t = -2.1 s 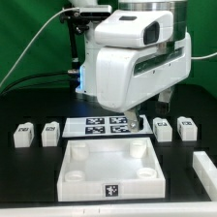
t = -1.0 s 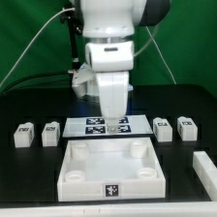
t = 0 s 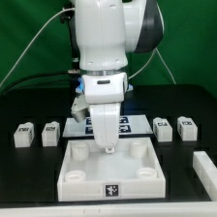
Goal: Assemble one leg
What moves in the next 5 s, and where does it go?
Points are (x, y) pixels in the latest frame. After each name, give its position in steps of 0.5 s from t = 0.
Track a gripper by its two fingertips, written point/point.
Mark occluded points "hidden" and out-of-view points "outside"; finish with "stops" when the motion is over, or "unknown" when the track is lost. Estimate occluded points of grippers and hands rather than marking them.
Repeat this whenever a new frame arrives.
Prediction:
white square tabletop: (111, 170) (108, 168) (118, 172) (138, 177) (157, 180) stops
robot gripper: (110, 152)/(109, 145) (110, 151)/(109, 146) (117, 153)/(116, 149) (133, 158)/(132, 154) (149, 163)/(147, 157) (150, 161)/(149, 152) (152, 151)/(154, 140) (155, 142)/(160, 128) (160, 133)/(176, 119) (168, 123)/(207, 115) (174, 119)/(215, 115)

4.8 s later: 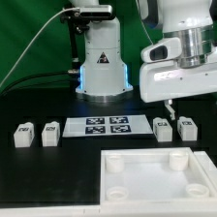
white tagged table leg: (187, 129) (187, 129) (187, 129) (187, 129) (187, 129) (187, 129) (191, 128) (191, 127) (190, 119) (188, 93) (191, 86)
robot gripper: (174, 119)/(215, 115) (173, 119)/(215, 115) (173, 119)/(213, 116) (173, 120)/(211, 118) (174, 127)/(213, 124) (175, 130)/(211, 128) (181, 130)/(203, 128) (183, 129)/(201, 128) (181, 121)/(201, 119) (178, 91)/(200, 88) (179, 79)/(204, 76)

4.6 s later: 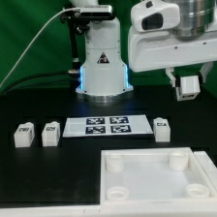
white tagged table leg: (188, 88) (192, 85) (195, 82) (203, 83) (201, 107) (199, 141) (201, 153) (202, 164) (201, 169) stops
robot gripper: (178, 85)/(200, 82) (179, 78)/(205, 75) (181, 71)/(211, 68) (186, 68)/(215, 64) (184, 93)/(215, 89) (183, 128)/(214, 124) (185, 139)/(215, 134) (185, 149)/(215, 144) (185, 155)/(215, 150) (180, 156)/(215, 150) (173, 158)/(215, 149)

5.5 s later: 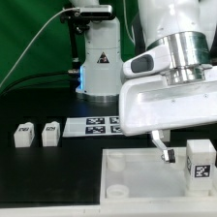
robot gripper: (171, 161)/(215, 151) (174, 158)/(215, 148) (174, 158)/(215, 148) (171, 153)/(215, 143) (166, 146)/(215, 137) (166, 145)/(215, 136) (166, 143)/(215, 134) (169, 153)/(215, 142) (176, 159)/(215, 148) (182, 163)/(215, 153) (185, 162)/(215, 157)

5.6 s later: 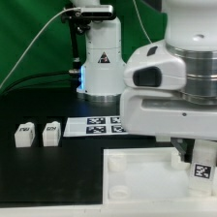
robot gripper: (188, 161)/(215, 162) (187, 156)/(215, 166) (185, 151)/(214, 170) (179, 151)/(215, 165) (179, 159)/(215, 158) (188, 161)/(215, 158) (187, 155)/(215, 164) (190, 148)/(210, 168) (185, 149)/(214, 169) (178, 151)/(215, 161) (182, 151)/(215, 156)

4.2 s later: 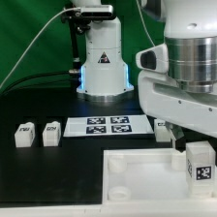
white tagged table leg: (201, 170) (201, 170) (203, 170) (204, 170) (201, 171) (202, 171) (202, 171) (204, 171) (206, 170) (203, 170) (203, 171)
robot gripper: (181, 150)/(215, 168) (177, 151)/(215, 157) (185, 151)/(215, 156) (192, 150)/(215, 157) (192, 146)/(210, 162) (190, 146)/(209, 164) (180, 152)/(215, 161) (183, 159)/(215, 163) (191, 165)/(215, 167) (191, 162)/(211, 175) (195, 161)/(205, 181)

